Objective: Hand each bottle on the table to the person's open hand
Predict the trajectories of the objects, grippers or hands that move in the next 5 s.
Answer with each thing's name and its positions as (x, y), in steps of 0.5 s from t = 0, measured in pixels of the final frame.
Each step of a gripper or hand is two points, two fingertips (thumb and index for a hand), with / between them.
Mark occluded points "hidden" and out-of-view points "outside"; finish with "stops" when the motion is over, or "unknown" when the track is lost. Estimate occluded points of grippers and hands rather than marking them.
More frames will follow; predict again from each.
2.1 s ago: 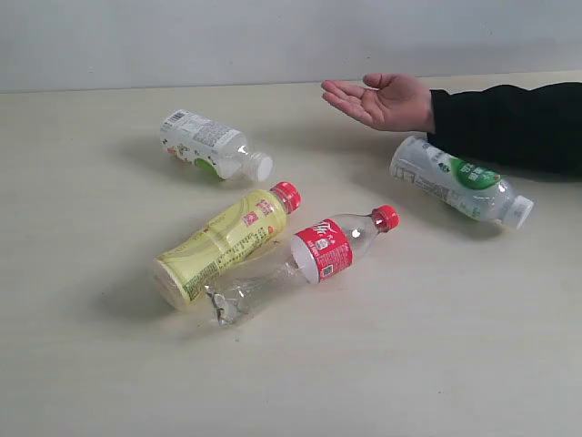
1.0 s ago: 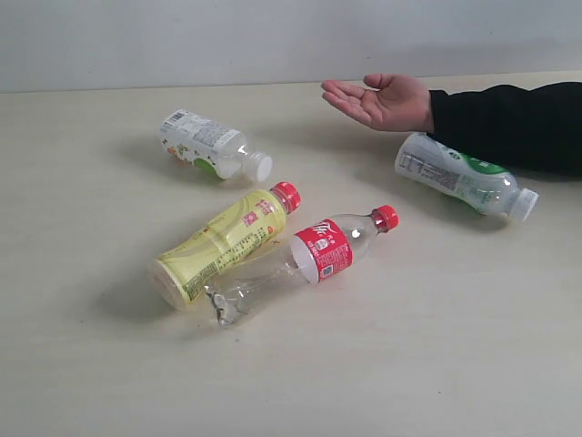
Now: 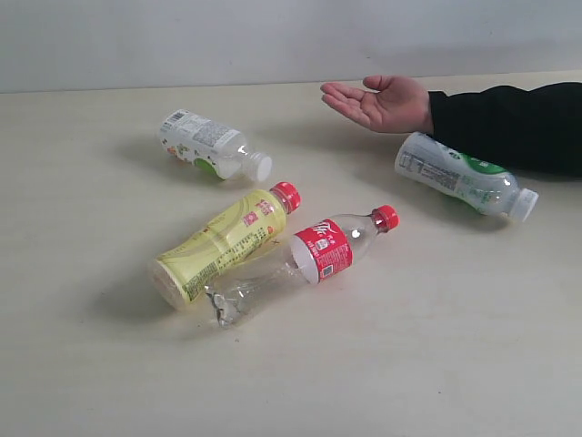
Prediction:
clear cola bottle with red label: (302, 264) (302, 264) (302, 264) (302, 264) (302, 264) (303, 267) (312, 258) (355, 174) (401, 78) (399, 82) (396, 86)
robot's left gripper: outside outside outside (202, 189)/(250, 228) (276, 236)/(317, 293) (275, 253)/(312, 309) (281, 283)/(302, 316) (329, 201)/(366, 224) (406, 72)/(453, 63) (415, 109)/(446, 84) (421, 99)/(450, 72)

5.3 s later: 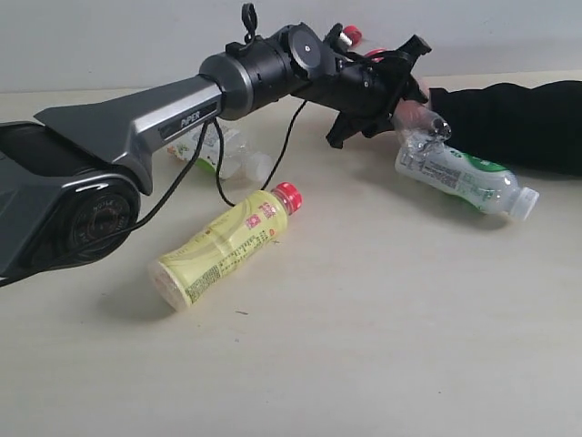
clear cola bottle with red label: (395, 88) (395, 89) (394, 88) (397, 80) (405, 56) (450, 16) (502, 3) hidden hidden hidden hidden
translucent bottle with green label: (463, 176) (463, 175) (464, 175) (465, 174) (467, 171) (471, 166) stops
person's hand: (375, 80)/(335, 91) (380, 78)/(340, 91) (384, 76)/(344, 91) (389, 67)/(349, 84) (400, 42)/(360, 58) (432, 5)/(393, 18) outside outside outside outside (557, 2)/(537, 7)
robot's left gripper: (419, 127)/(445, 101) (416, 133)/(451, 94) (417, 132)/(456, 81) (414, 137)/(471, 79) (408, 133)/(473, 79) (414, 101)/(496, 50) (503, 62)/(510, 60) outside outside outside outside

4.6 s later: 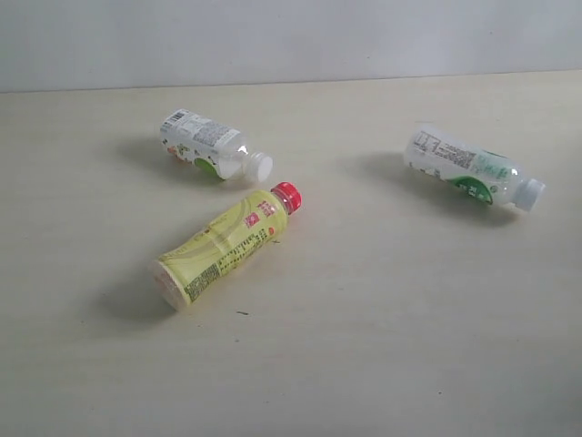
translucent bottle with green label: (471, 167) (472, 166) (472, 166) (472, 166) (472, 166) (472, 166) (472, 166) (472, 166) (472, 166) (476, 160) (455, 84)
person's hand: outside (557, 2)/(537, 7) (415, 41)/(388, 47) (358, 58)/(328, 64) (357, 61)/(327, 68) (357, 64)/(327, 72) (358, 65)/(327, 74) (358, 65)/(327, 74) stops
robot's right gripper: outside outside outside outside outside outside outside (490, 139)/(516, 112) (456, 184)/(482, 150) (456, 189)/(475, 164) (435, 120)/(465, 96)

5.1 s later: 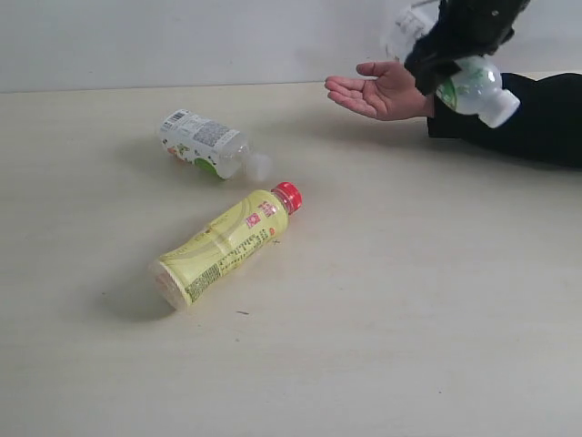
translucent bottle with green label: (450, 66) (410, 60) (384, 59) (378, 67) (374, 73) (373, 74) (371, 78) (372, 83) (374, 86) hidden hidden
person's hand: (357, 68)/(327, 79) (360, 68)/(327, 79) (365, 67)/(328, 79) (373, 65)/(329, 77) (380, 63)/(330, 76) (383, 62)/(331, 74) (385, 65)/(332, 77) (386, 68)/(332, 81) (386, 69)/(333, 85) outside outside
robot's right gripper: (423, 93)/(458, 69) (379, 26)/(423, 10) (360, 90)/(397, 76) (357, 88)/(394, 74) (352, 84)/(394, 69) (353, 68)/(397, 54) (390, 19)/(416, 12) (411, 13)/(411, 12) (417, 30)/(417, 30) (510, 72)/(510, 72) outside

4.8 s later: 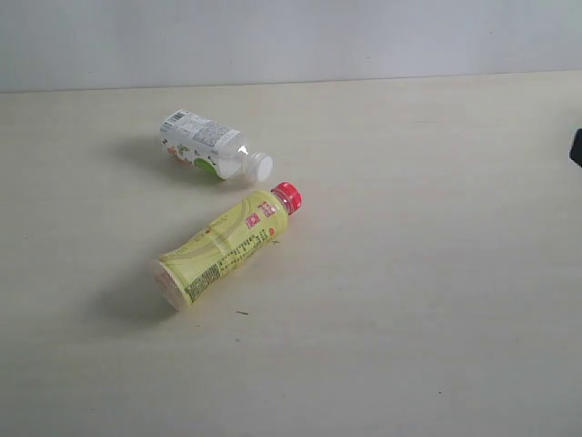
person's hand: outside outside (544, 70)/(513, 112) (421, 97)/(390, 122) (352, 111)/(319, 125) (364, 107)/(329, 120) (373, 106)/(336, 120) stops
robot's left gripper: outside outside outside outside outside outside (194, 168)/(222, 186) (186, 238)/(238, 291) (211, 222)/(259, 269) (232, 230)/(264, 262) (220, 234)/(254, 264)
robot's right gripper: (574, 134)/(574, 134) outside stops

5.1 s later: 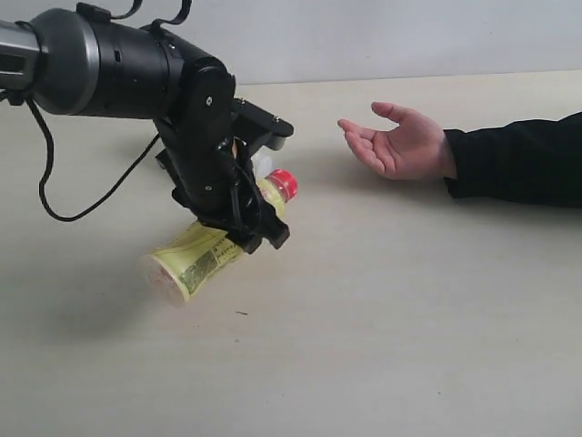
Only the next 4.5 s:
yellow bottle with red cap: (218, 237) (346, 190) (451, 86) (424, 98) (401, 109) (394, 114) (387, 122) (393, 124) (400, 126) (404, 127)
person's hand: (373, 106)/(338, 122) (373, 109)/(336, 125) (371, 117)/(329, 129) (377, 112)/(331, 131) (384, 107)/(335, 132) (394, 106)/(343, 129) (402, 106)/(348, 127) (410, 106)/(352, 122) (419, 107)/(357, 117) (424, 107)/(359, 115)
robot's left gripper: (226, 227)/(262, 257) (335, 186)/(390, 210) (443, 82)/(511, 82) (413, 110)/(460, 90) (404, 119)/(443, 95) (398, 126)/(434, 98) (385, 144)/(436, 99) (370, 154)/(433, 118) (413, 114)/(501, 92) (375, 120)/(376, 121)

